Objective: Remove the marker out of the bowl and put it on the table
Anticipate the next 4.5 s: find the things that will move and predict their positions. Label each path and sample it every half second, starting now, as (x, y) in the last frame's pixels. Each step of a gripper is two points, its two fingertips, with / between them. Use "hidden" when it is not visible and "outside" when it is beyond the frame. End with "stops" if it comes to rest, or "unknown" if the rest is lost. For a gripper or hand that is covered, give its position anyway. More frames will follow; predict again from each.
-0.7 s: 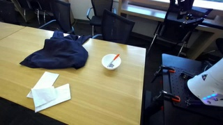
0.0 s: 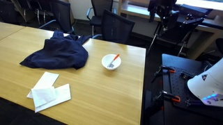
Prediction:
marker with orange cap: (113, 60) (113, 60) (113, 60) (113, 60) (113, 60) (113, 60) (113, 59) (115, 56) (117, 48) (116, 47)
gripper: (150, 22)/(161, 32) (128, 44)/(141, 53) (126, 48)/(139, 56) (117, 58)/(128, 62) (111, 58)/(121, 62) (113, 61)/(117, 63) (113, 60)/(114, 61) (114, 55)/(115, 56) (118, 49)/(119, 50) (114, 46)/(115, 47)

